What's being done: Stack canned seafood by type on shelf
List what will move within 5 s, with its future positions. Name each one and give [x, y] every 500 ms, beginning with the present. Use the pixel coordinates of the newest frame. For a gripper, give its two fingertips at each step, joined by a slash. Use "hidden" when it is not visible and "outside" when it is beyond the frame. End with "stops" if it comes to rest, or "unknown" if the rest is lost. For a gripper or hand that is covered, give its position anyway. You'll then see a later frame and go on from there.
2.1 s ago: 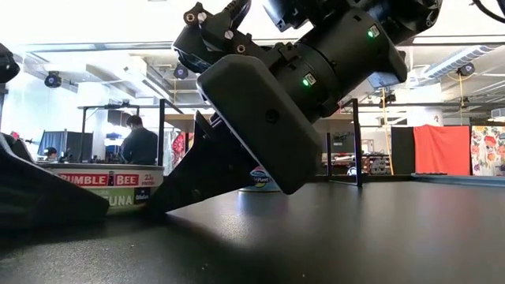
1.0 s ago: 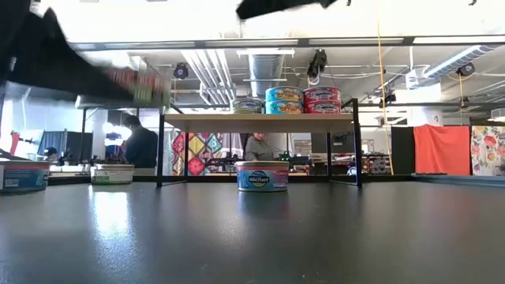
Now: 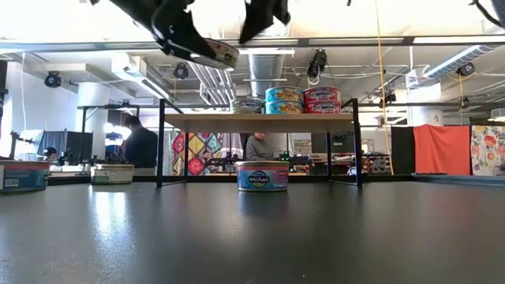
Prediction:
green Bumble Bee tuna can: [214, 54] [233, 91] [245, 106] stops
green Bumble Bee tuna can: [112, 174] [112, 174] [112, 174] [112, 174] [112, 174] [112, 174] [112, 174] [112, 174] [112, 174] [120, 177] [130, 181]
left gripper: [215, 56]/[201, 65] [236, 94]/[223, 101] [248, 109]/[227, 113] [241, 110]/[223, 114] [229, 91]/[216, 99] [189, 74]/[181, 83] [124, 121]/[114, 120] [98, 138]/[110, 145] [117, 158]/[130, 159] [110, 160]/[116, 158] [94, 156]/[93, 153]
right gripper: [241, 43]/[240, 41] [235, 68]/[232, 65] [248, 98]/[245, 96] [246, 100]/[243, 99] [245, 101]/[241, 99] [245, 101]/[241, 99] [249, 81]/[247, 78] [292, 20]/[289, 18] [368, 20]/[365, 17] [382, 28]/[378, 25] [379, 35]/[374, 31]

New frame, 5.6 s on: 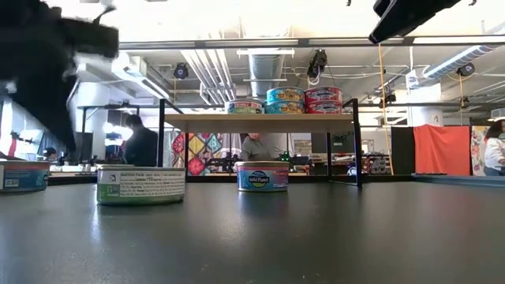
green Bumble Bee tuna can: [141, 185] [163, 186] [185, 187] [193, 187] stops
left gripper: [74, 151]/[66, 147] [85, 140]/[78, 136] [97, 128]/[90, 124] [119, 82]/[114, 80] [117, 41]/[100, 51] [113, 47]/[80, 68] [116, 85]/[85, 103] [114, 135]/[95, 141] [112, 184]/[106, 180] [66, 192]/[122, 190] [118, 206]/[152, 192]
right gripper: [375, 43]/[370, 38] [362, 89]/[355, 85] [349, 136]/[340, 132] [307, 147]/[300, 142] [275, 136]/[271, 130] [277, 130]/[272, 125] [280, 127]/[273, 119] [278, 125]/[270, 113] [275, 122]/[267, 106] [281, 126]/[264, 100] [260, 203]/[254, 197]

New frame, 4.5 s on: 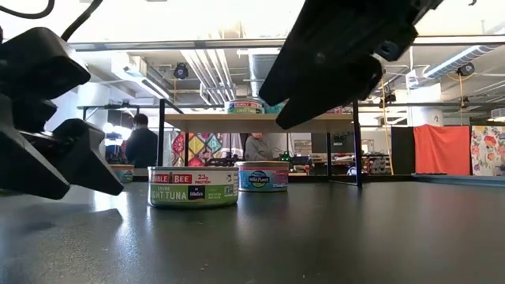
green Bumble Bee tuna can: [193, 187] [193, 187] [193, 187] [199, 187] [205, 186] [204, 180] [207, 176] [212, 172] [214, 170] [213, 179] [209, 185]
left gripper: [66, 192]/[122, 190] [118, 206]/[152, 192] [145, 203]/[170, 189] [167, 202]/[183, 189] [190, 201]/[195, 189] [194, 193]/[195, 184] [199, 187]/[196, 180] [205, 184]/[199, 179] [197, 183]/[191, 178] [181, 187]/[177, 182] [178, 196]/[175, 187]
right gripper: [281, 126]/[264, 100] [260, 203]/[254, 197] [236, 204]/[232, 198] [237, 203]/[233, 197] [237, 202]/[233, 197] [231, 199]/[228, 193] [233, 202]/[230, 196] [239, 196]/[235, 191] [244, 177]/[240, 173] [263, 161]/[257, 156] [271, 176]/[265, 170]

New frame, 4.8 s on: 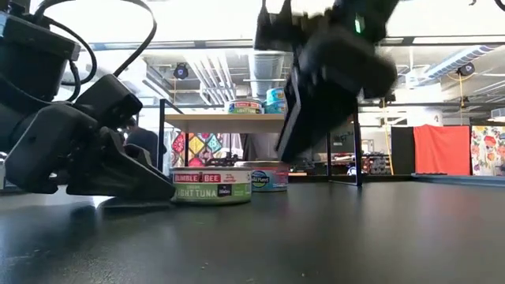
green Bumble Bee tuna can: [210, 185] [207, 184] [217, 184] [223, 185] [225, 185] [221, 183] [224, 185] [229, 185] [234, 185] [239, 175] [235, 97]
left gripper: [174, 192]/[173, 186] [183, 200]/[177, 189] [171, 199]/[183, 187] [172, 196]/[189, 181] [189, 195]/[198, 179] [197, 197]/[202, 178] [206, 200]/[206, 181] [220, 200]/[216, 185] [241, 198]/[232, 186] [249, 187]/[238, 179] [239, 100]/[227, 111]
right gripper: [285, 163]/[279, 156] [250, 196]/[245, 190] [268, 199]/[264, 195] [264, 186]/[260, 183] [266, 182]/[263, 179] [259, 176]/[256, 173] [267, 180]/[263, 176] [266, 200]/[262, 196] [265, 207]/[260, 203] [271, 198]/[266, 192] [292, 108]/[288, 104]

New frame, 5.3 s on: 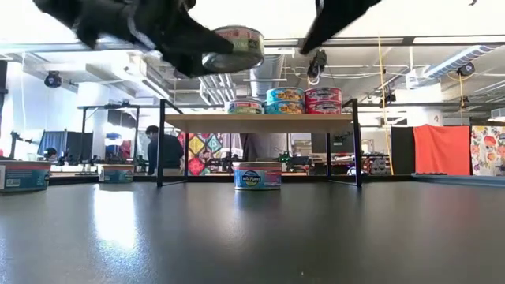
green Bumble Bee tuna can: [243, 107] [243, 107] [243, 107] [240, 108] [238, 108] [238, 108] [234, 108] [216, 107] [220, 107] [226, 106] [233, 106]
green Bumble Bee tuna can: [232, 50] [234, 72] [243, 85] [244, 92] [240, 94] [236, 94] [234, 94] [222, 89] [221, 92] [227, 92] [233, 91]
left gripper: [233, 48]/[221, 69] [239, 74]/[221, 79] [246, 86]/[228, 92] [244, 95]/[226, 97] [240, 97]/[223, 98] [236, 98]/[219, 99] [234, 98]/[218, 99] [219, 88]/[211, 95] [219, 95]/[205, 96] [226, 95]/[210, 99] [230, 94]/[215, 99]
right gripper: [305, 54]/[301, 51] [272, 35]/[267, 31] [251, 69]/[247, 66] [246, 83]/[242, 80] [242, 86]/[238, 83] [238, 87]/[234, 84] [237, 87]/[234, 84] [238, 88]/[234, 85] [234, 88]/[230, 85] [224, 84]/[221, 80] [230, 84]/[227, 80]

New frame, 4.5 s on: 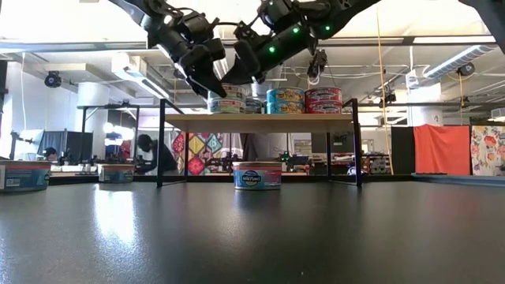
green Bumble Bee tuna can: [226, 106] [233, 106] [239, 107] [244, 108] stops
green Bumble Bee tuna can: [227, 92] [233, 91] [238, 93] [243, 95] stops
blue and pink Wild Planet can: [257, 175] [257, 175] [257, 175] [257, 175] [257, 175] [257, 175] [257, 175] [257, 175] [248, 176] [238, 177] [230, 178]
left gripper: [226, 95]/[210, 99] [230, 94]/[215, 99] [214, 70]/[208, 84] [192, 51]/[197, 74] [145, 55]/[168, 92] [111, 90]/[142, 118] [86, 145]/[119, 150] [61, 200]/[96, 182] [79, 190]/[113, 181] [97, 180]/[130, 179] [122, 173]/[153, 179]
right gripper: [224, 84]/[221, 80] [230, 84]/[227, 80] [235, 86]/[232, 83] [238, 80]/[234, 76] [230, 40]/[227, 36] [237, 49]/[234, 45] [254, 91]/[250, 87] [271, 133]/[267, 129] [272, 132]/[268, 128] [273, 132]/[269, 128] [273, 141]/[269, 137]

